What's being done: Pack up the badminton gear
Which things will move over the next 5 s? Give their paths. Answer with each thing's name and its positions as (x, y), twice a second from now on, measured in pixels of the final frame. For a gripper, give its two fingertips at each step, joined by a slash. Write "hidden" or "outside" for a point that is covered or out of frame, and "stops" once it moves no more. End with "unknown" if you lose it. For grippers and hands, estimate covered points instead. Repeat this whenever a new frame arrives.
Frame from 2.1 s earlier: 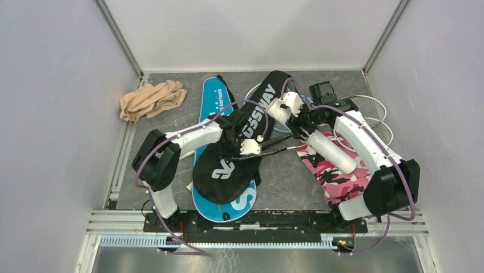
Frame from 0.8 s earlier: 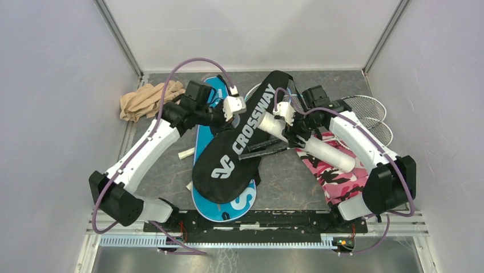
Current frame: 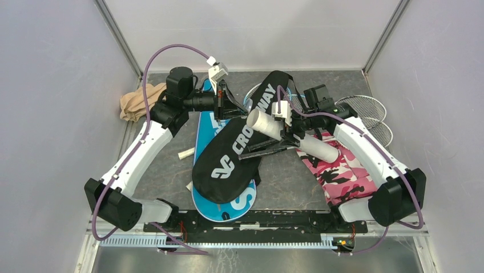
clear tube lid: (247, 106) (247, 110) (250, 114) (251, 117) (252, 119) (253, 118) (253, 120) (251, 121) (250, 123) stops
robot's left gripper: (249, 113)/(249, 113) (248, 115)/(248, 115) (252, 121)/(252, 121) (254, 125)/(254, 125) (255, 127)/(255, 127) (256, 126)/(256, 126) (256, 128)/(256, 128) (255, 130)/(255, 130) (255, 131)/(255, 131) stops

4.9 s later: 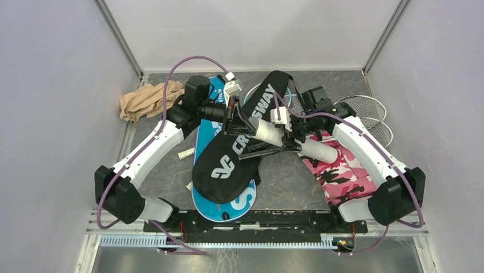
white shuttlecock tube: (292, 140) (292, 142) (292, 143) (292, 140) (288, 125) (276, 100) (265, 93) (243, 94) (209, 83) (182, 115) (176, 120)
clear tube lid: (250, 125) (250, 127) (250, 128) (251, 124) (252, 101) (258, 58) (259, 38) (242, 39) (217, 32) (205, 80) (200, 88)
robot's left gripper: (256, 131)/(256, 134) (257, 127)/(257, 131) (257, 126)/(258, 130) (255, 127)/(256, 133) (230, 93)/(240, 107) (232, 94)/(242, 101) (261, 102)/(267, 109) (264, 105)/(266, 108) (211, 88)/(218, 91) (176, 114)/(185, 119) (168, 120)/(182, 127)
robot's right gripper: (280, 149)/(279, 133) (280, 150)/(279, 134) (280, 151)/(279, 135) (281, 149)/(280, 134) (276, 134)/(278, 118) (263, 97)/(271, 84) (251, 85)/(259, 77) (252, 88)/(258, 82) (269, 96)/(281, 84) (281, 121)/(293, 106) (280, 127)/(293, 116)

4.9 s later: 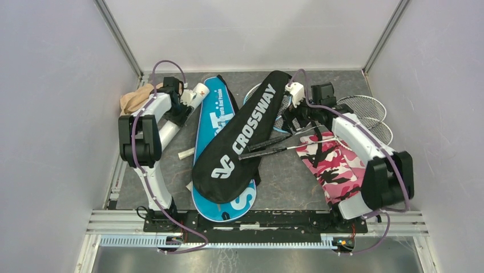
black Crossway racket bag: (240, 142) (240, 142) (240, 142) (235, 143) (235, 131) (230, 109) (226, 91) (229, 85) (239, 84) (241, 85) (240, 89)
robot's left gripper: (170, 121)/(181, 127) (160, 110)/(178, 119) (164, 111)/(182, 119) (168, 106)/(187, 112) (183, 104)/(199, 108) (206, 105)/(221, 110) (202, 102)/(218, 108) (213, 88)/(232, 99) (228, 86)/(249, 94) (226, 83)/(249, 90) (236, 89)/(257, 93)
robot's right gripper: (283, 127)/(295, 114) (271, 121)/(284, 117) (267, 123)/(276, 121) (267, 117)/(267, 117) (256, 101)/(256, 101) (244, 88)/(244, 88) (238, 71)/(238, 71) (237, 56)/(237, 56) (239, 52)/(239, 52) (244, 52)/(244, 52) (245, 57)/(245, 57)

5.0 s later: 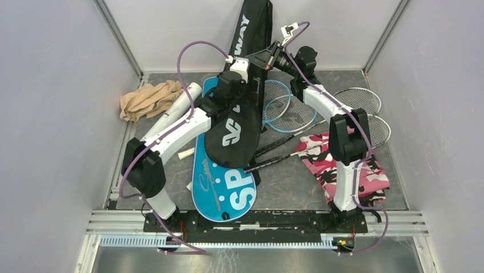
black Crossway racket bag: (240, 90) (234, 89) (241, 98) (255, 114) (265, 127) (273, 129) (272, 106) (275, 102) (275, 107) (268, 107) (248, 98)
robot's left gripper: (236, 89)/(257, 93) (235, 89)/(243, 91) (235, 88)/(235, 88) (234, 103)/(234, 103) (241, 106)/(241, 106) (245, 107)/(245, 107) (229, 62)/(251, 75) (227, 85)/(248, 88) (236, 94)/(254, 94) (245, 94)/(248, 94) (235, 86)/(235, 86)
robot's right gripper: (245, 57)/(245, 57) (249, 62)/(249, 62) (261, 74)/(261, 73) (276, 102)/(285, 88) (280, 120)/(287, 99) (274, 114)/(274, 114) (282, 92)/(282, 92) (288, 94)/(288, 94) (285, 99)/(285, 99) (285, 102)/(285, 102) (275, 111)/(286, 104)

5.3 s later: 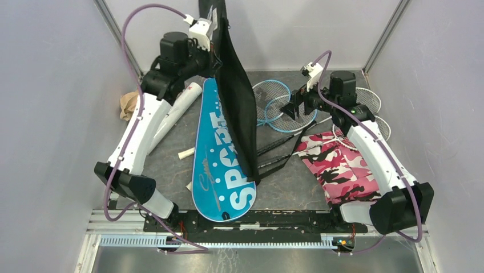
black Crossway racket bag: (234, 92) (207, 100) (212, 117) (214, 124) stops
robot's left gripper: (222, 63)/(222, 63) (201, 73)/(201, 73) (212, 88)/(212, 88) (222, 89)/(222, 89) (226, 94)/(226, 94) stops
robot's right gripper: (281, 108)/(295, 96) (310, 125)/(329, 119) (310, 123)/(327, 123) (313, 121)/(326, 124) (316, 118)/(324, 121) (319, 115)/(324, 117) (321, 112)/(322, 113) (323, 109)/(325, 110) (326, 109)/(326, 109) (322, 104)/(322, 104) (318, 113)/(325, 117)

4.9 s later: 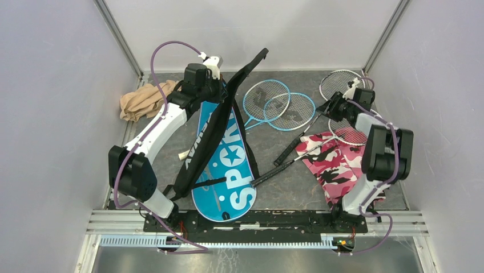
black Crossway racket bag: (214, 127) (214, 127) (214, 127) (214, 127) (214, 128) (214, 127) (214, 126) (223, 119) (235, 115) (244, 115) (248, 123)
white racket with black handle: (318, 147) (318, 147) (318, 147) (318, 147) (318, 146) (320, 140) (323, 133) (303, 126) (287, 126) (276, 128) (274, 132)
robot's left gripper: (228, 93)/(228, 93) (228, 94)/(228, 94) (229, 94)/(229, 94) (229, 94)/(229, 94) (229, 94)/(229, 94) (228, 94)/(228, 94) (227, 91)/(227, 91) (226, 70)/(226, 70) (223, 75)/(223, 75) (227, 80)/(227, 80) (235, 88)/(235, 88)
robot's right gripper: (317, 109)/(323, 113) (321, 141)/(328, 144) (323, 144)/(328, 147) (323, 140)/(327, 143) (323, 138)/(325, 140) (326, 135)/(326, 135) (324, 123)/(324, 123) (286, 109)/(286, 109) (273, 120)/(273, 120) (274, 120)/(274, 120) (268, 123)/(268, 123)

